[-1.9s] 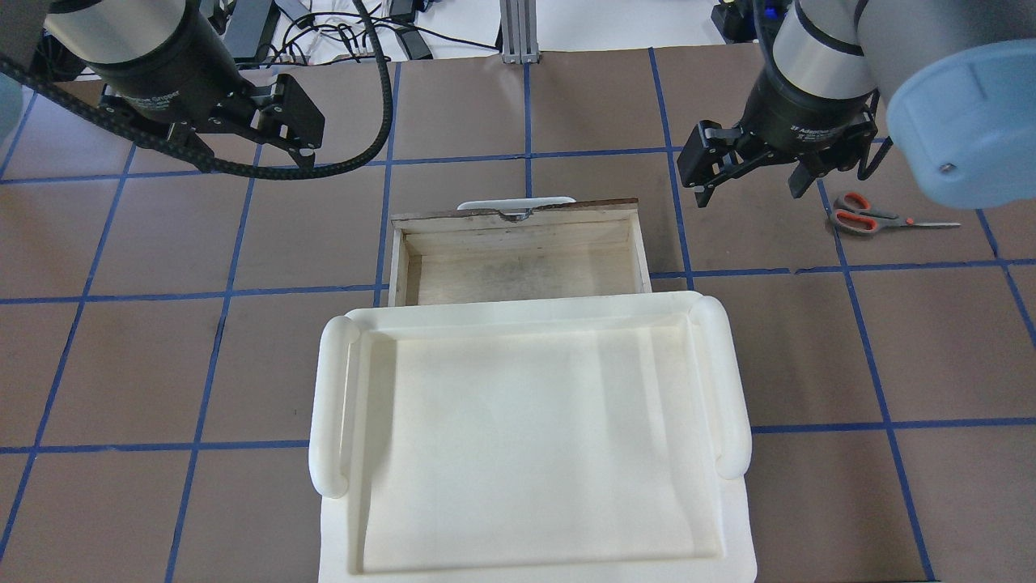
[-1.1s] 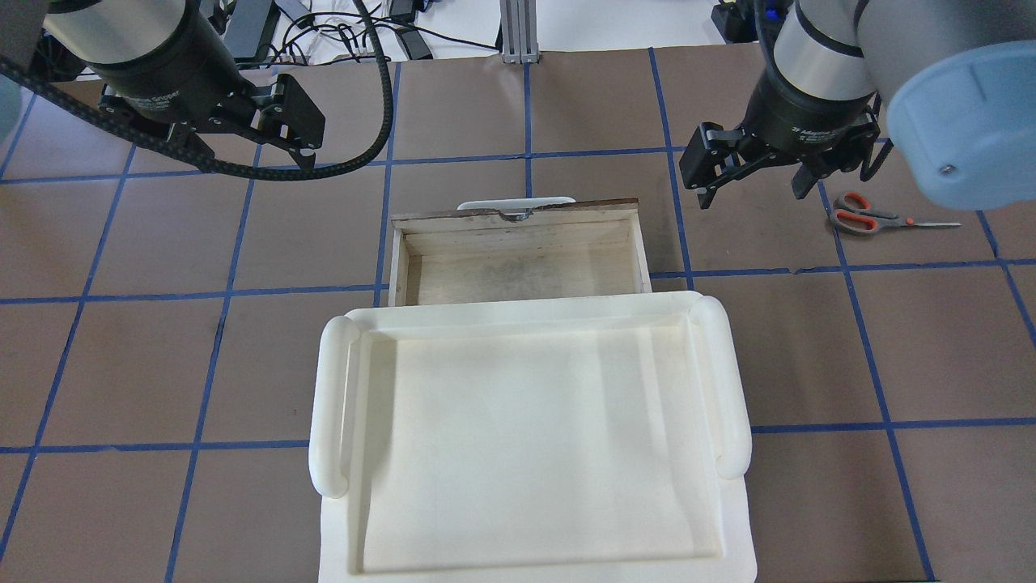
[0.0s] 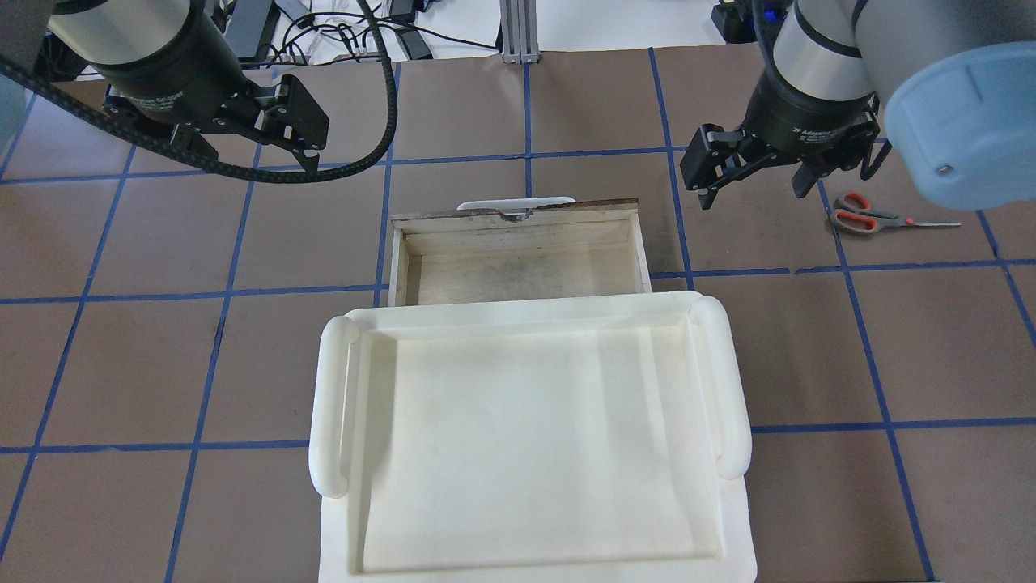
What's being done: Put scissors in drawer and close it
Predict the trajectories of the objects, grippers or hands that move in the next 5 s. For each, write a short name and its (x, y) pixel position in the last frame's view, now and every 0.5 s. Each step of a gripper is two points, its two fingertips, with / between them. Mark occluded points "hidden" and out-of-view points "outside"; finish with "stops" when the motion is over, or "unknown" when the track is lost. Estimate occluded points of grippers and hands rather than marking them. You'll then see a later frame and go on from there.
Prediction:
robot's right gripper: (707, 201)/(794, 190) (708, 199)/(794, 187) (779, 198)/(851, 163) (893, 199)/(926, 145) (920, 209)/(929, 157) (902, 211)/(902, 161) (917, 221)/(908, 172) (921, 223)/(907, 175) (913, 227)/(899, 180) (906, 226)/(894, 182) (903, 224)/(892, 187)

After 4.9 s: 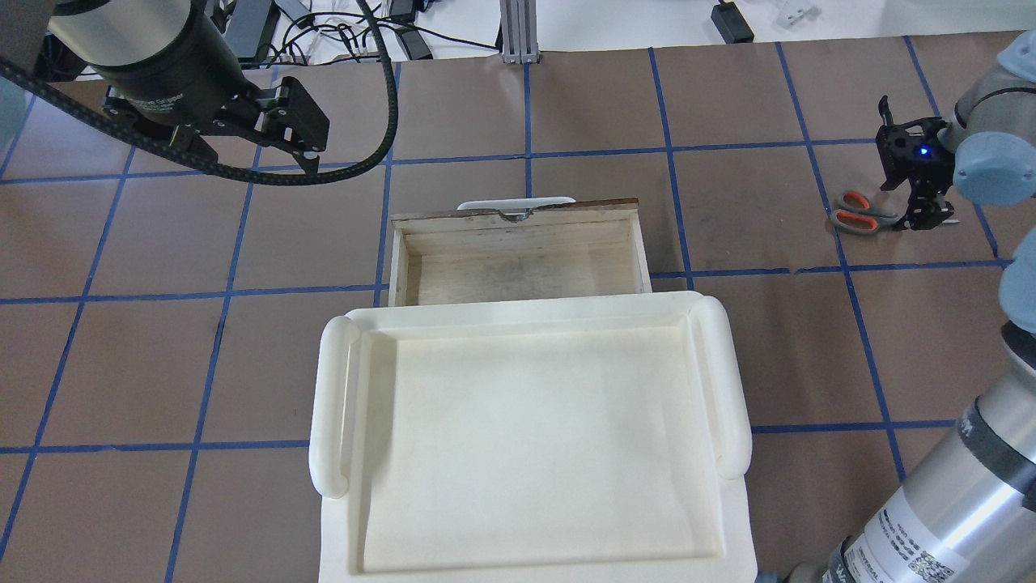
orange-handled scissors: (885, 217) (885, 216) (885, 205) (864, 183) (801, 167) (712, 176) (622, 206) (553, 238) (515, 259) (502, 275) (503, 282)
robot's right gripper: (904, 223)/(893, 185) (902, 227)/(891, 192) (901, 208)/(897, 193) (886, 187)/(880, 172) (824, 173)/(817, 157) (721, 186)/(717, 168) (640, 219)/(638, 201) (566, 254)/(569, 235) (527, 275)/(530, 256) (510, 290)/(513, 271) (509, 295)/(516, 260)

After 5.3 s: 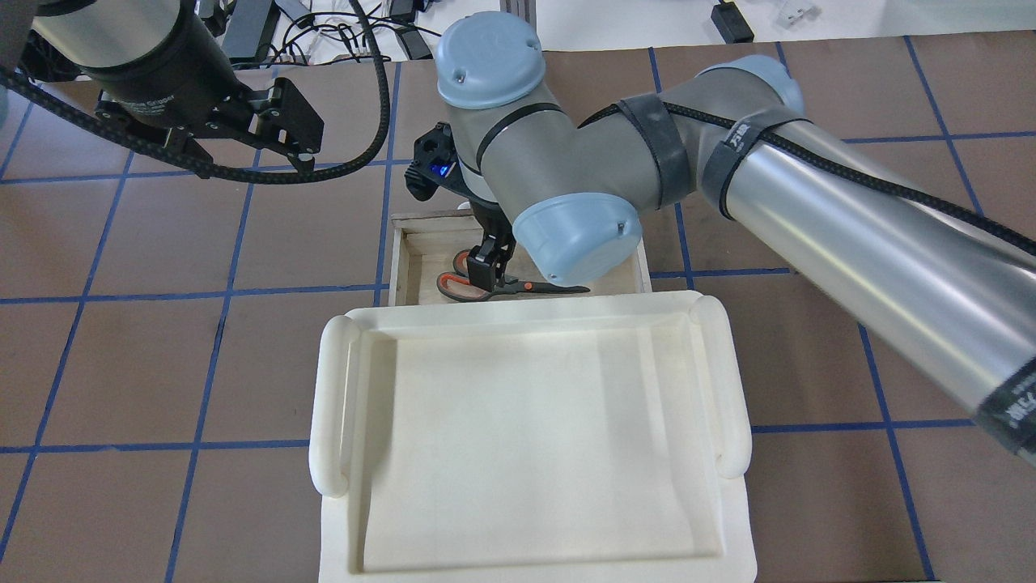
wooden drawer with white handle: (520, 259) (520, 259) (520, 259) (520, 259) (520, 259) (520, 259) (520, 259) (520, 259) (519, 261) (518, 266) (519, 292)
robot's left gripper: (214, 173)/(307, 171) (221, 170)/(312, 169) (289, 155)/(368, 155) (411, 154)/(481, 148) (476, 144)/(540, 134) (493, 158)/(553, 151) (493, 180)/(550, 175) (488, 208)/(543, 205) (485, 219)/(542, 216) (487, 217)/(546, 215) (482, 230)/(544, 228)
robot's right gripper: (501, 281)/(531, 226) (541, 214)/(607, 178) (681, 174)/(762, 164) (723, 165)/(807, 160) (727, 162)/(815, 157) (730, 173)/(819, 167) stops

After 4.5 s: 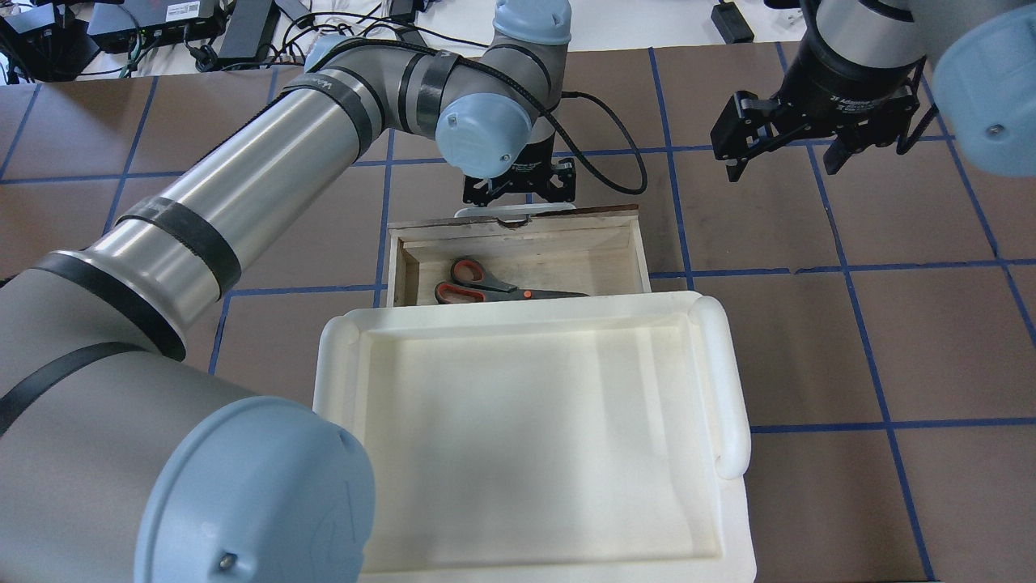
wooden drawer with white handle: (518, 266) (519, 292) (520, 319) (520, 355) hidden hidden hidden hidden hidden hidden hidden
robot's left gripper: (487, 217)/(546, 215) (482, 230)/(544, 228) (469, 254)/(534, 254) (452, 288)/(520, 291) (451, 312)/(520, 316) (454, 269)/(522, 269) (408, 205)/(486, 202) (362, 189)/(453, 183) (283, 180)/(377, 174) (204, 180)/(300, 170) (213, 179)/(306, 169)

